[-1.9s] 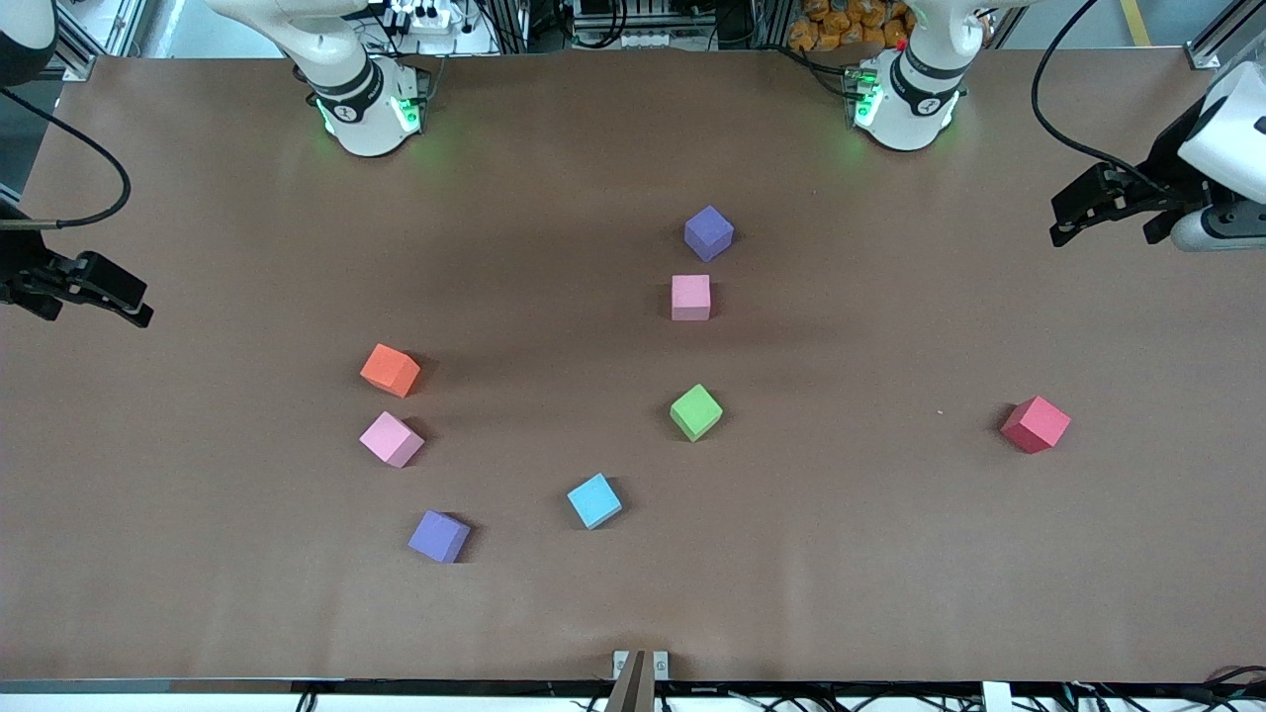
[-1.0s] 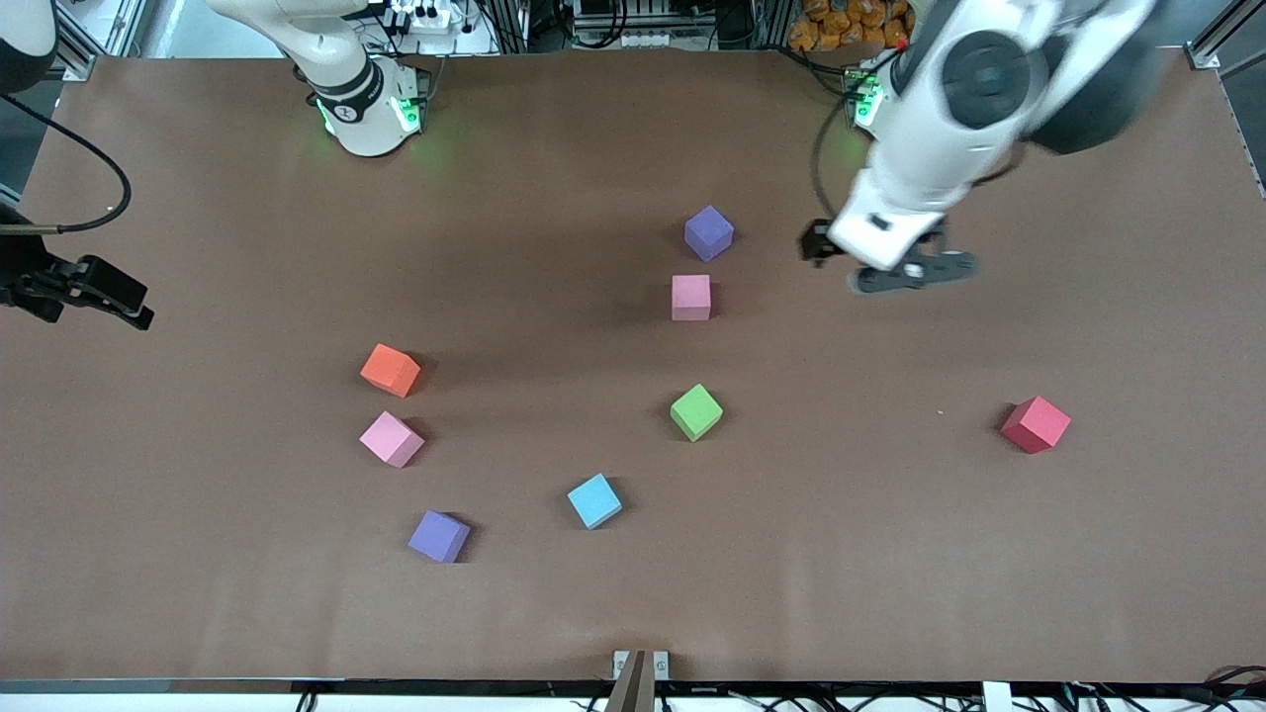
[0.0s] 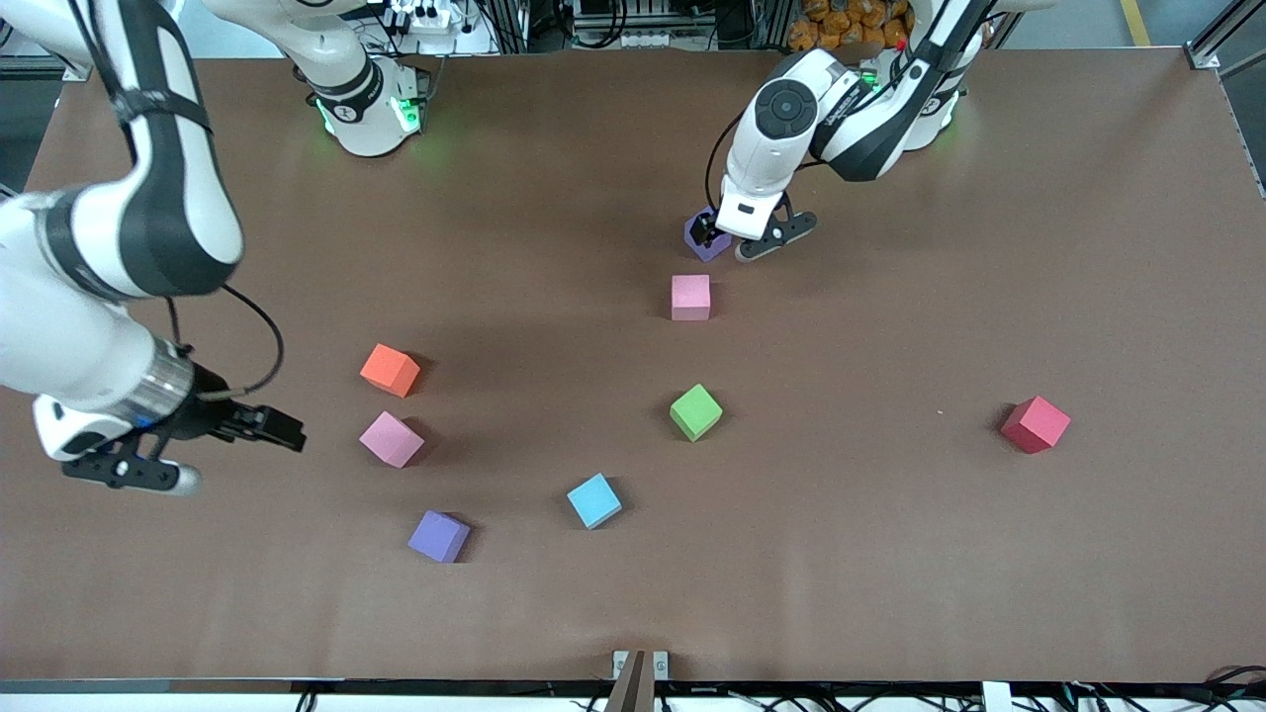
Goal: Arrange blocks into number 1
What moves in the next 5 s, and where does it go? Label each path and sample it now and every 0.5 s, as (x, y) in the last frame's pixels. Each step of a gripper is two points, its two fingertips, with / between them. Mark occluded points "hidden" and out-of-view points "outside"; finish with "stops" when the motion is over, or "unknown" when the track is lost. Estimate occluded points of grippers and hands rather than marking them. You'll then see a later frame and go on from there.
purple block: (708, 233) (708, 233) (708, 234) (704, 236) (701, 237) (665, 189) (649, 168) (640, 158) hidden hidden (635, 154)
purple block: (439, 536) (439, 536) (439, 536) (439, 536) (439, 536) (439, 536) (434, 539) (426, 542) (428, 507) (436, 447) (518, 339)
robot's left gripper: (707, 244)/(751, 222) (697, 237)/(738, 215) (694, 238)/(734, 217) (689, 232)/(725, 213) (689, 232)/(714, 219) (644, 174)/(671, 170) (632, 135)/(659, 136) (626, 128)/(653, 130) (617, 144)/(652, 144) (595, 156)/(644, 153) (641, 249)/(693, 242)
robot's right gripper: (236, 435)/(299, 444) (318, 463)/(369, 488) (381, 474)/(424, 506) (394, 498)/(439, 529) (406, 516)/(450, 546) (406, 520)/(449, 549) (412, 518)/(455, 546) (423, 525)/(451, 543) (402, 530)/(432, 546) (410, 449)/(443, 458) (506, 332)/(538, 335)

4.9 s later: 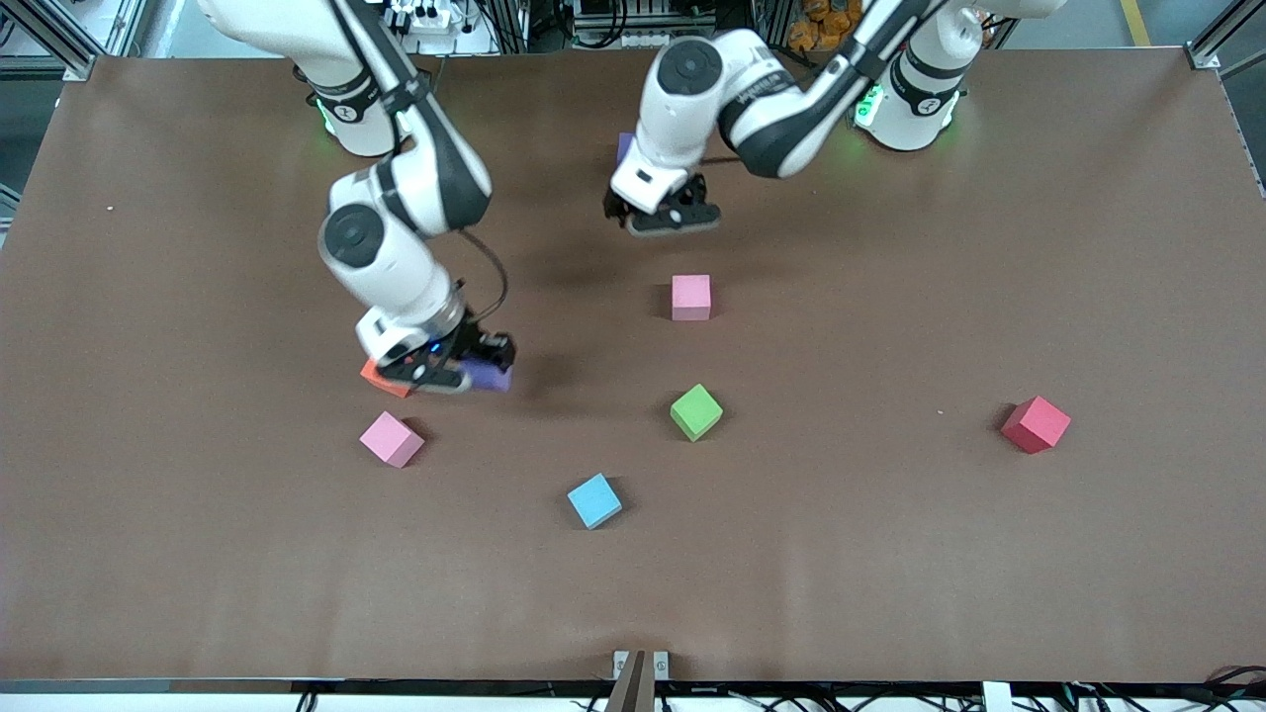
purple block: (487, 368) (598, 265) (627, 207) (629, 203) (630, 198) (632, 193) (635, 188) (635, 188) (635, 188) (635, 188) hidden
pink block: (690, 297) (690, 297) (690, 297) hidden hidden hidden (722, 342) (709, 328) (696, 314) (676, 287) (642, 237)
robot's left gripper: (622, 223)/(674, 217) (668, 287)/(721, 279) (671, 309)/(720, 300) (666, 302)/(715, 294) (668, 298)/(709, 295) (679, 314)/(712, 311) (709, 338)/(743, 331) (711, 338)/(745, 332) (710, 335)/(744, 328) (655, 280)/(689, 279) (619, 222)/(651, 226)
robot's right gripper: (471, 365)/(504, 368) (586, 259)/(617, 262) (615, 202)/(645, 204) (614, 187)/(644, 187) (617, 193)/(645, 194) (622, 188)/(650, 190) (621, 185)/(650, 186) (616, 182)/(656, 184) (591, 189)/(639, 194) (493, 251)/(537, 275) (403, 315)/(443, 344)

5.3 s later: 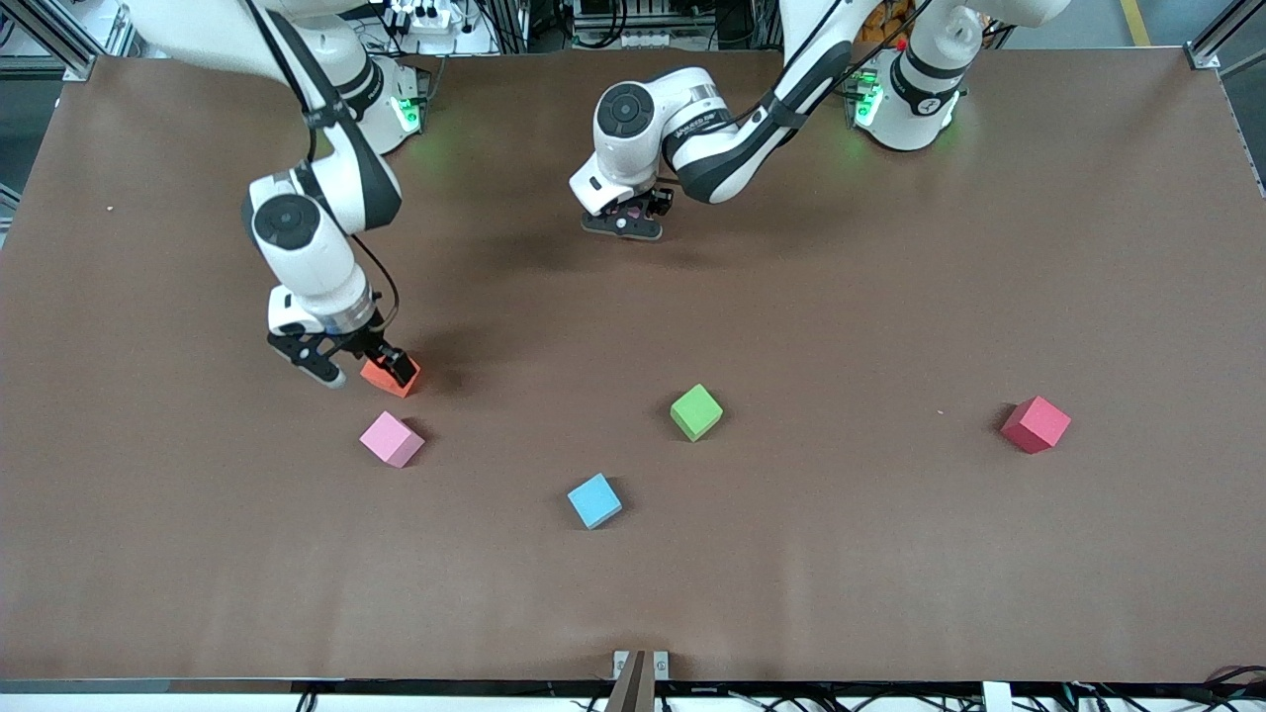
orange block: (390, 370) (389, 370) (407, 370) (430, 367) (533, 325) (603, 289) (628, 260) (629, 250) stops
robot's left gripper: (615, 210)/(645, 215) (615, 212)/(645, 213) (603, 214)/(651, 213) (640, 289)/(691, 276) (708, 367)/(755, 342) (710, 410)/(754, 381) (695, 418)/(738, 389) (688, 426)/(730, 396) (682, 425)/(724, 397) (682, 415)/(711, 401) (639, 362)/(669, 351)
robot's right gripper: (362, 357)/(403, 383) (358, 368)/(404, 386) (365, 356)/(408, 372) (387, 361)/(415, 371) (517, 313)/(547, 315) (591, 281)/(621, 280) (615, 250)/(644, 249) (618, 237)/(647, 236) (595, 243)/(643, 245) (533, 258)/(584, 264) (437, 307)/(486, 323)

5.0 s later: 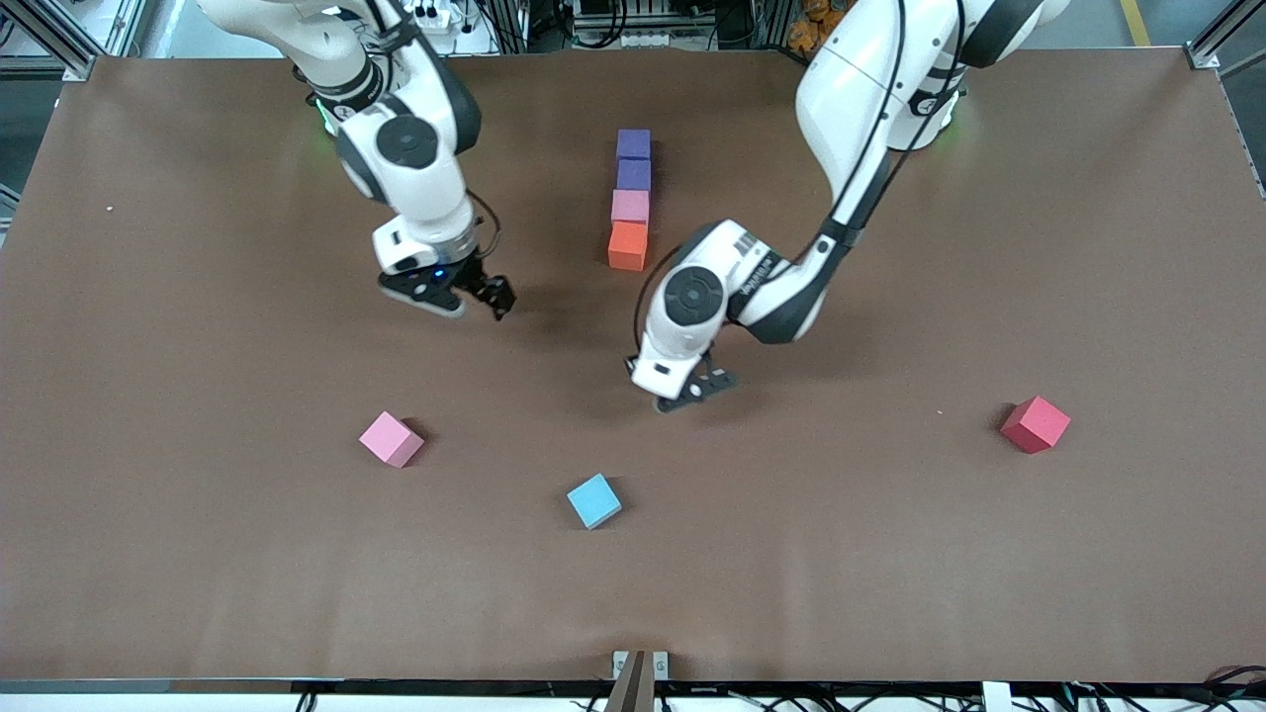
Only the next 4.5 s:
robot's left gripper: (645, 370)/(675, 358) (609, 298)/(639, 293) (613, 280)/(643, 278) (604, 280)/(647, 278) (593, 292)/(646, 289) (719, 385)/(777, 366) (924, 393)/(995, 376) (1071, 331)/(1151, 312) (1113, 314)/(1198, 296) (1092, 298)/(1177, 284)
robot's right gripper: (447, 302)/(495, 318) (319, 344)/(376, 358) (177, 326)/(247, 343) (105, 301)/(181, 318) (88, 285)/(168, 301) (82, 289)/(163, 303) stops

